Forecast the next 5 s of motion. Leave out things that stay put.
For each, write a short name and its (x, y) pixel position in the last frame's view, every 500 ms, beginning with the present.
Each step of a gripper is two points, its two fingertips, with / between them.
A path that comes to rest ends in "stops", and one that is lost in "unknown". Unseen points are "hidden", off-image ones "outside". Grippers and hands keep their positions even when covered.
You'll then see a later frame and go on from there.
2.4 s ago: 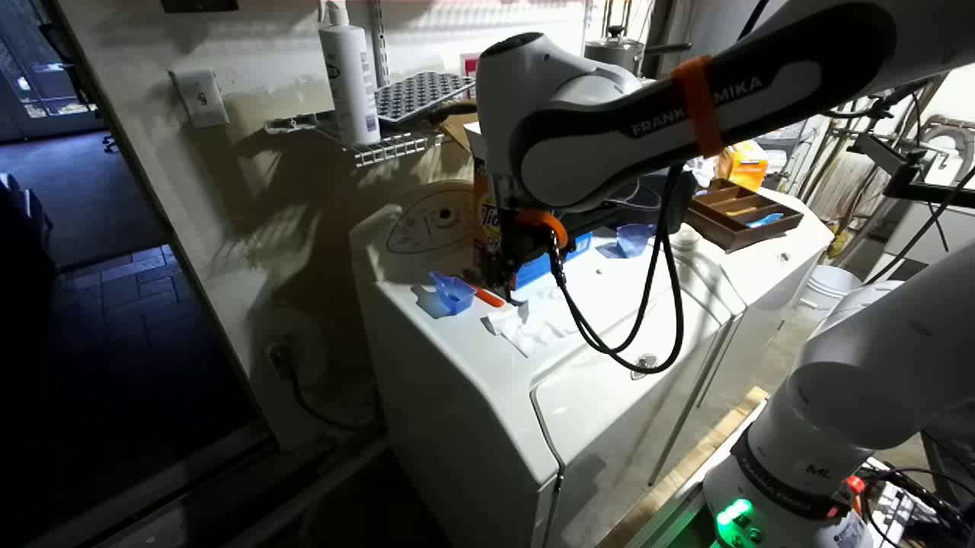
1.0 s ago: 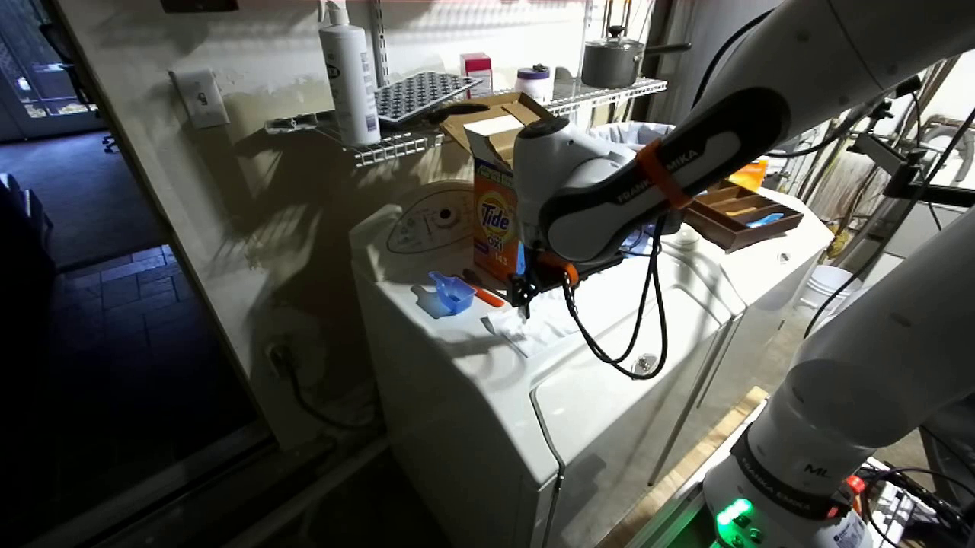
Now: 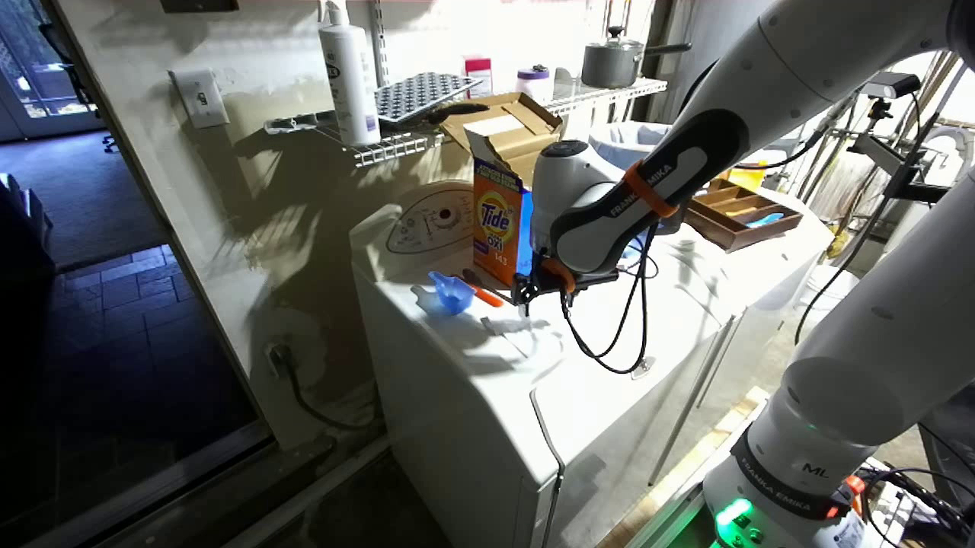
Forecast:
white cloth: (535, 323) (535, 323) (535, 323) (535, 322) (538, 318) (553, 309) (574, 294) (585, 284) (591, 279) stops
gripper: (566, 304)/(527, 313) (550, 304)/(512, 308) (542, 311)/(519, 314) (532, 311)/(530, 311) (540, 303)/(540, 303) (566, 291)/(566, 291) (592, 273)/(591, 273) (604, 264)/(604, 264) (606, 257)/(606, 257) (606, 251)/(606, 251) (604, 247)/(596, 244)

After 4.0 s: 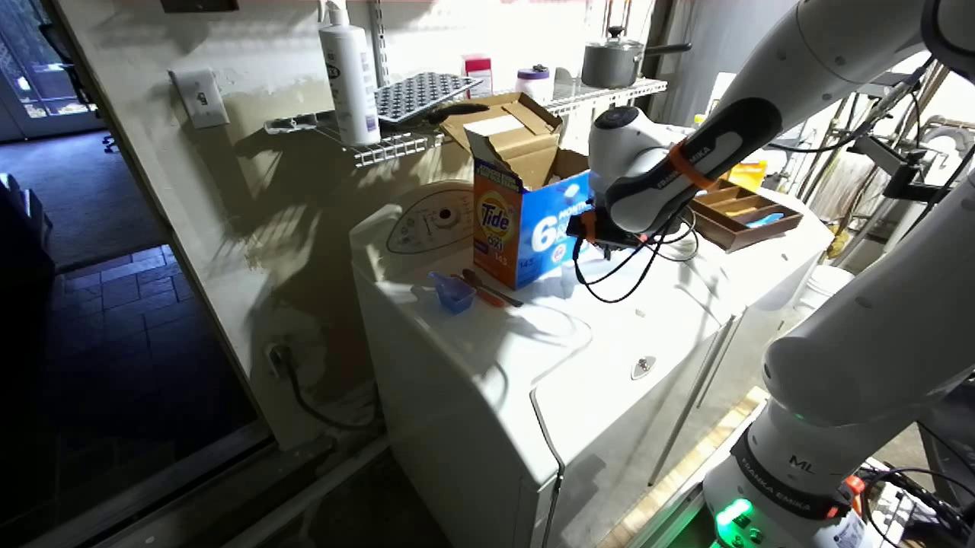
white cloth: (591, 279) (592, 276) (592, 274) (593, 272) (594, 272) (594, 272) (597, 269) (600, 266) (602, 268) (610, 274) (619, 282)
gripper: (606, 257)/(606, 257) (606, 251)/(606, 251) (604, 247)/(596, 244) (606, 246)/(580, 238) (617, 244)/(582, 233) (610, 255)/(576, 242) (623, 256)/(587, 246) (646, 242)/(607, 241) (641, 245)/(602, 245) (654, 253)/(614, 253) (662, 279)/(620, 277)

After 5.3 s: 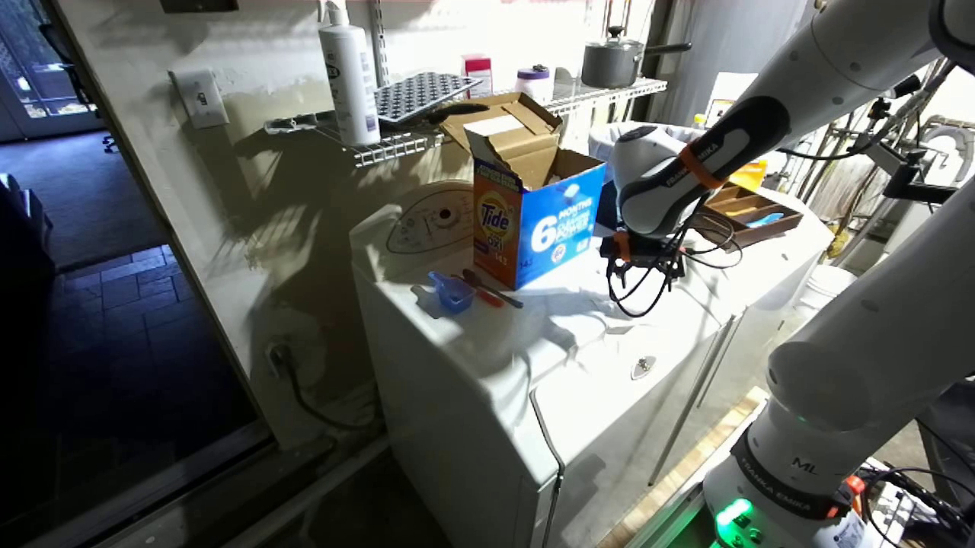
white cloth: (625, 289) (625, 293) (623, 293) (619, 290) (613, 283) (608, 280) (603, 279) (602, 279) (602, 280) stops
gripper: (667, 288)/(626, 285) (656, 289)/(619, 285) (639, 291)/(623, 288) (626, 276)/(625, 276) (617, 259)/(617, 259) (612, 251)/(612, 251) (603, 244)/(602, 243) (607, 243)/(591, 237) (619, 246)/(587, 235) (619, 263)/(584, 254) (621, 272)/(585, 267)

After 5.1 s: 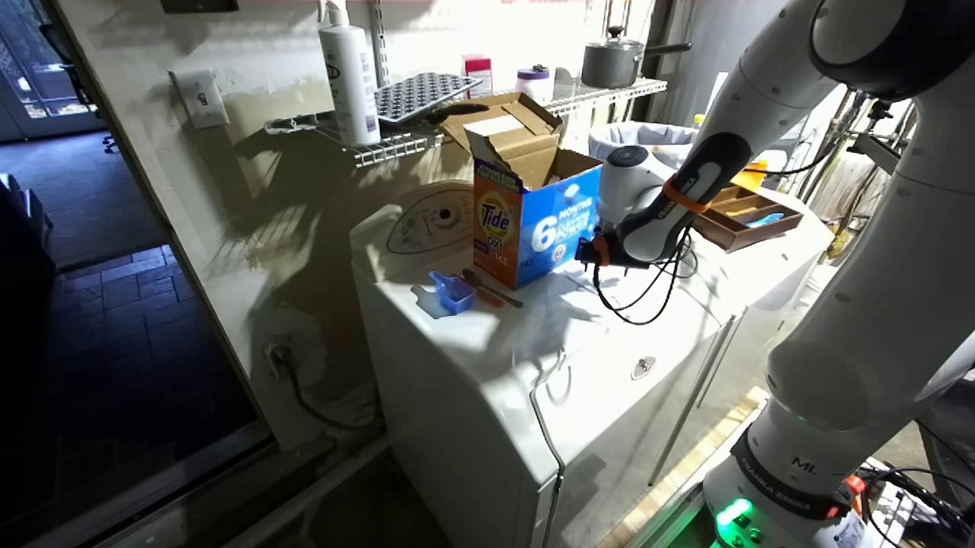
gripper: (621, 273)/(585, 269) (623, 268)/(588, 267) (621, 268)/(587, 267) (617, 267)/(590, 267) (605, 264)/(596, 264) (597, 266)/(597, 266) (592, 272)/(591, 272) (595, 275)/(595, 275) (606, 270)/(606, 270) (619, 264)/(619, 264) (618, 265)/(618, 265)

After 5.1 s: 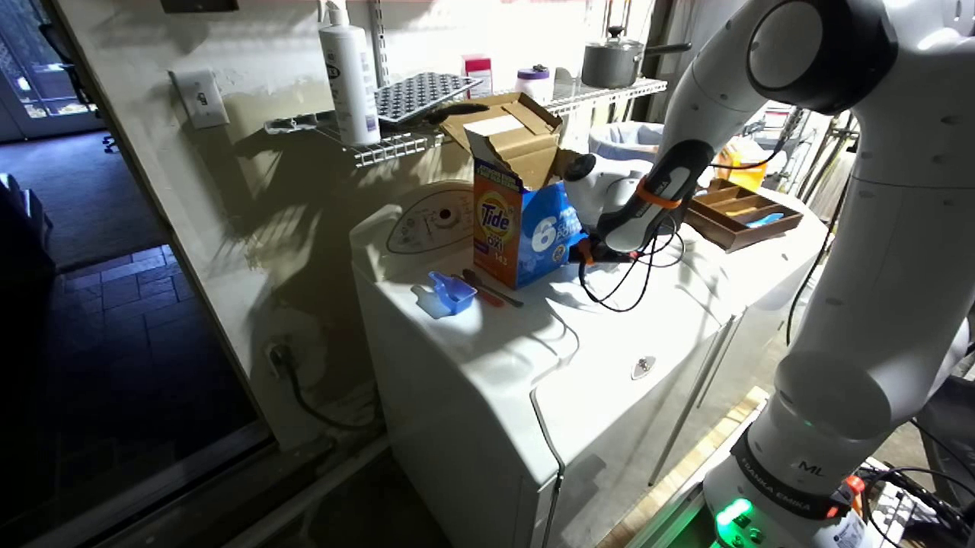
white cloth: (605, 282) (603, 280) (602, 280) (602, 280) (601, 279) (597, 280) (592, 281) (584, 283) (578, 286) stops
gripper: (617, 264)/(617, 264) (615, 259)/(612, 259) (621, 259)/(607, 258) (614, 257)/(611, 257) (613, 258)/(611, 258) (607, 262)/(605, 262) (600, 267)/(598, 267) (591, 273)/(589, 273) (584, 277)/(582, 277) stops

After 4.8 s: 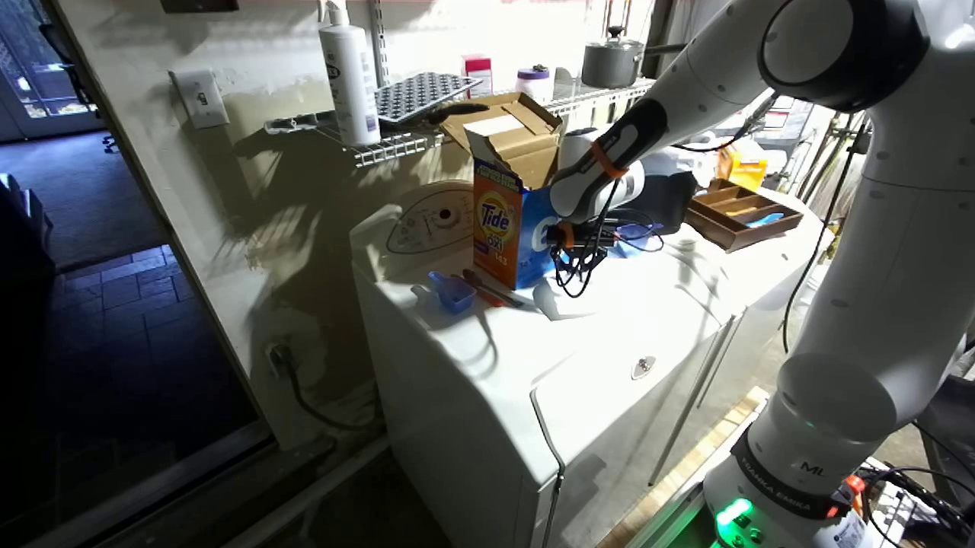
white cloth: (571, 289) (578, 273) (588, 248) (595, 231) (597, 227) (594, 234) (582, 250) (566, 270) (561, 286) (571, 266) (579, 286)
gripper: (578, 282)/(576, 282) (584, 269)/(582, 269) (595, 236)/(593, 236) (605, 209)/(602, 209) (601, 208)/(599, 208) (606, 211)/(593, 211) (614, 221)/(580, 222) (615, 239)/(575, 240) (616, 252)/(577, 254) (621, 227)/(583, 227) (619, 257)/(581, 257)

